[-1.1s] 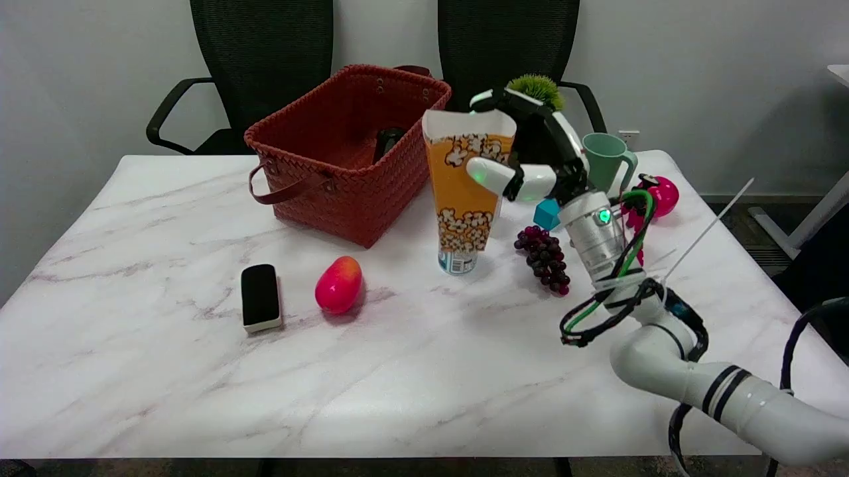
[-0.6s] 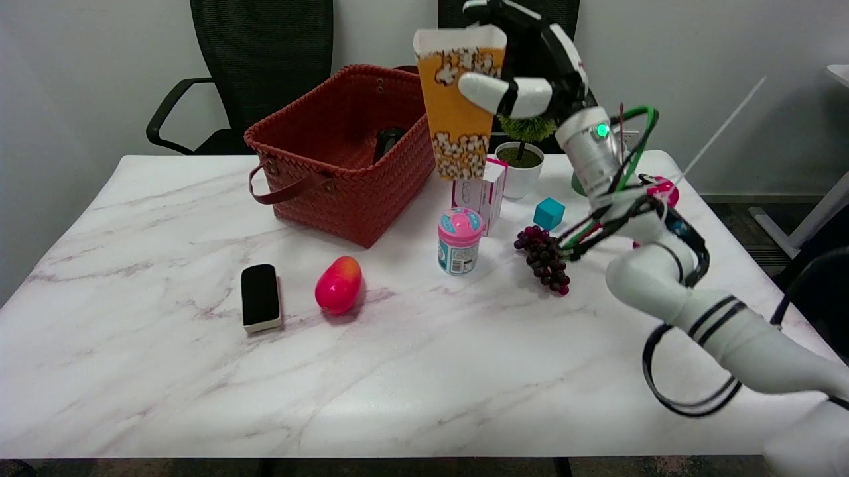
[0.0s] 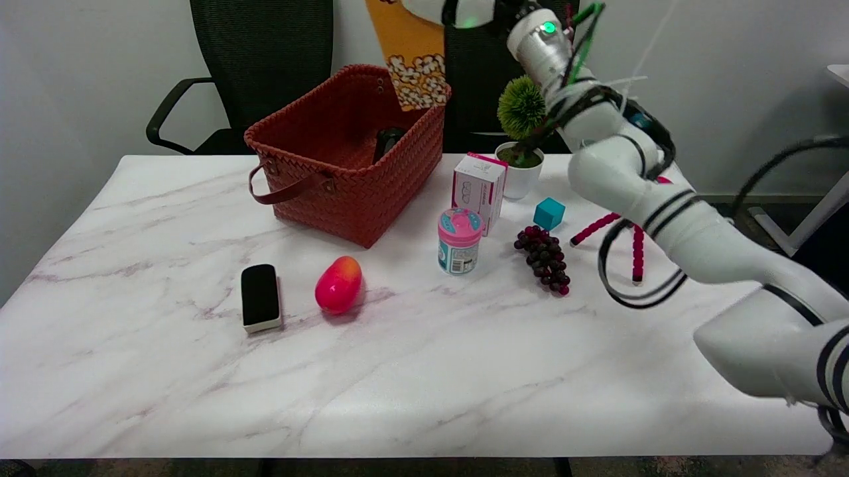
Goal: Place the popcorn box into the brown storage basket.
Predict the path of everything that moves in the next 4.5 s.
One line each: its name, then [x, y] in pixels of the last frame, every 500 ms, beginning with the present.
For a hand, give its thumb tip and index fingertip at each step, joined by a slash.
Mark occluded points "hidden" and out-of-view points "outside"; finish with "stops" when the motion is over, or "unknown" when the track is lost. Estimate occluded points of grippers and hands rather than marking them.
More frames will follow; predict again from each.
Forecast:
orange popcorn box: [410, 34] [339, 39] [308, 71] [309, 97] [315, 96] [322, 96] [327, 99] [333, 141] [318, 159] [317, 160]
five-fingered robot hand: outside outside [292, 31]/[297, 4] [291, 62]/[295, 27] [296, 63]/[298, 27] [300, 64]/[301, 28] [304, 71]/[302, 33] [303, 80]/[296, 28] [300, 93]/[309, 10] [325, 81]/[331, 3]

